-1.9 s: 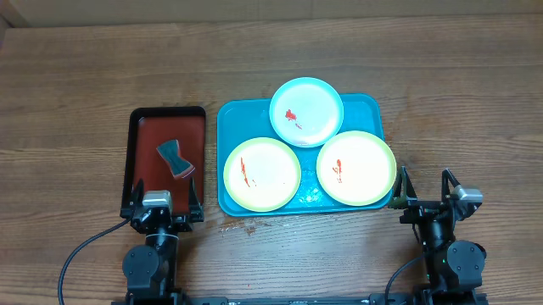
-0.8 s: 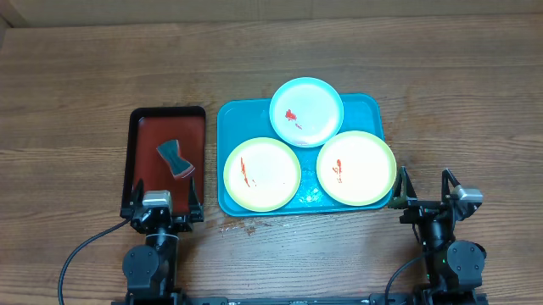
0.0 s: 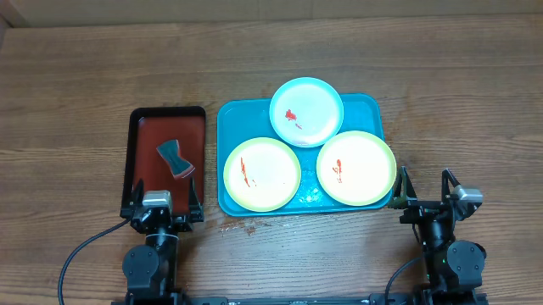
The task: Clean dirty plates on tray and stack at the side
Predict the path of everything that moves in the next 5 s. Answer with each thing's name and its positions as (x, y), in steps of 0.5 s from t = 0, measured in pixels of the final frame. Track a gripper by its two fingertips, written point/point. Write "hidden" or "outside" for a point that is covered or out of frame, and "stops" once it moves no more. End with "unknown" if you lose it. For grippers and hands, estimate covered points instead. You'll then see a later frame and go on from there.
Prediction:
robot's left gripper: (144, 181)/(190, 179) (144, 181)/(190, 179) (144, 181)/(190, 179) (168, 176)/(208, 180) (180, 174)/(215, 181) (167, 172)/(211, 181) (148, 149)/(197, 152) (147, 129)/(197, 127) (120, 140)/(167, 125) (139, 151)/(179, 132) (159, 167)/(185, 153)

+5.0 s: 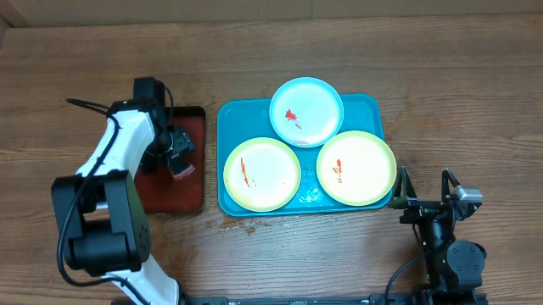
green and pink sponge: (175, 158) (175, 158) (177, 158) (177, 158) (177, 158) (170, 149) (163, 137) (181, 143) (253, 160) (257, 169) (259, 173)
robot's left gripper: (159, 167)/(185, 153) (165, 161)/(182, 151) (154, 170)/(187, 151) (176, 166)/(181, 163) (166, 164)/(184, 154) (169, 156)/(169, 156) (165, 143)/(165, 143) (163, 128)/(163, 128) (268, 166)/(268, 166) (251, 174)/(274, 176) (215, 139)/(258, 134)

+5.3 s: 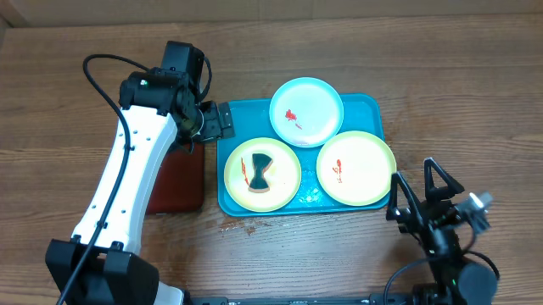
robot's left gripper: (184, 143)/(227, 131) (184, 144)/(227, 132) (189, 141)/(232, 129) (190, 141)/(232, 129) (190, 140)/(232, 128) (200, 136)/(236, 125) (220, 148)/(250, 141) (231, 161)/(254, 156) (246, 161)/(265, 159) (255, 173)/(262, 173) (238, 170)/(238, 170)
robot's right gripper: (397, 172)/(428, 158) (420, 159)/(461, 147) (340, 125)/(368, 129) (299, 170)/(322, 169) (287, 151)/(318, 146) (287, 156)/(307, 149) (290, 166)/(306, 161) (296, 170)/(304, 167) stops

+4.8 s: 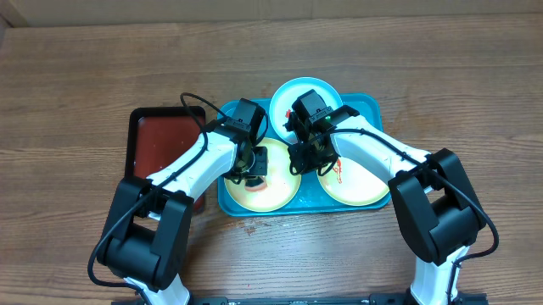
green and pink sponge: (255, 175) (242, 168) (256, 175) (254, 182) (263, 173) (275, 174) (281, 177) (285, 177) (295, 178) (291, 182) (264, 175)
yellow plate: (262, 175) (262, 175) (262, 175) (260, 175) (260, 175) (264, 174) (267, 174) (270, 174) (280, 175) (276, 172) (274, 174)
robot's left gripper: (251, 172)/(251, 171) (241, 162)/(242, 162) (258, 172)/(258, 172) (250, 179)/(250, 179) (265, 169)/(265, 169) (279, 169)/(279, 169) (285, 173)/(286, 173) (288, 172)/(288, 172) (300, 174)/(300, 174) (291, 177)/(291, 177) (255, 171)/(256, 171)
robot's right gripper: (297, 169)/(302, 167) (298, 169)/(302, 167) (297, 167)/(301, 166) (295, 167)/(299, 166) (296, 167)/(299, 166) (298, 166)/(301, 165) (301, 167)/(304, 166) (304, 170)/(307, 169) (312, 167)/(314, 167) stops

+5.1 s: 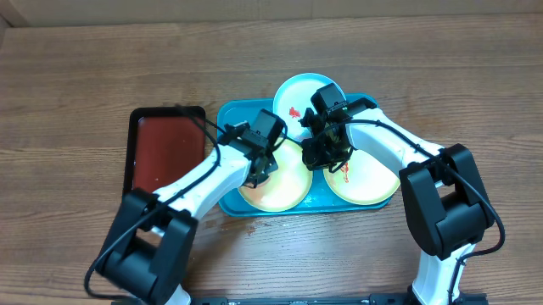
green and pink sponge: (259, 174) (210, 152) (164, 169) (143, 175) (139, 176) stops
yellow plate: (274, 175) (274, 168) (272, 150) (274, 128) (297, 108) (334, 92) (371, 75) (434, 93) (437, 112) (433, 117) (433, 117)
robot's left gripper: (253, 165)/(253, 165) (203, 144)/(204, 144) (155, 162)/(155, 162) (134, 171)/(134, 170) stops
robot's right gripper: (309, 168)/(309, 167) (308, 156)/(308, 156) (304, 134)/(304, 134) (293, 112)/(293, 112) (284, 115)/(284, 115) (290, 106)/(290, 106) (396, 86)/(396, 86) (486, 116)/(486, 116) (468, 134)/(471, 137) (441, 96)/(452, 105) (348, 81)/(365, 78)

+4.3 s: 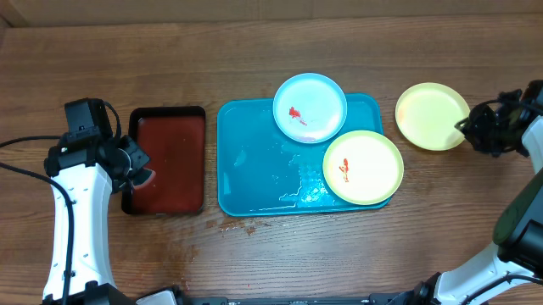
green and pink sponge: (139, 175) (139, 174) (139, 173) (139, 172) (139, 172) (139, 172) (139, 172) (139, 172) (140, 171) (146, 169) (156, 168)
light blue plate: (310, 108) (310, 108) (310, 108) (310, 108) (309, 108) (307, 109) (306, 109) (304, 110) (298, 113) (283, 126) (287, 141)
robot's left gripper: (133, 168)/(133, 168) (134, 167)/(134, 167) (134, 167)/(134, 166) (134, 166)/(134, 166) (134, 166)/(134, 166) (134, 165)/(134, 165) (134, 165)/(134, 165) (134, 165)/(134, 165) (134, 165)/(134, 165) (141, 162)/(141, 162) (153, 162)/(154, 162)
robot's right gripper: (454, 125)/(463, 134) (378, 80)/(395, 82) (341, 96)/(357, 92) (334, 97)/(347, 92) (334, 100)/(343, 96) (327, 100)/(338, 95) (328, 98)/(341, 91) (330, 99)/(338, 94) (330, 102)/(330, 102) (317, 119)/(317, 119) (321, 132)/(321, 132)

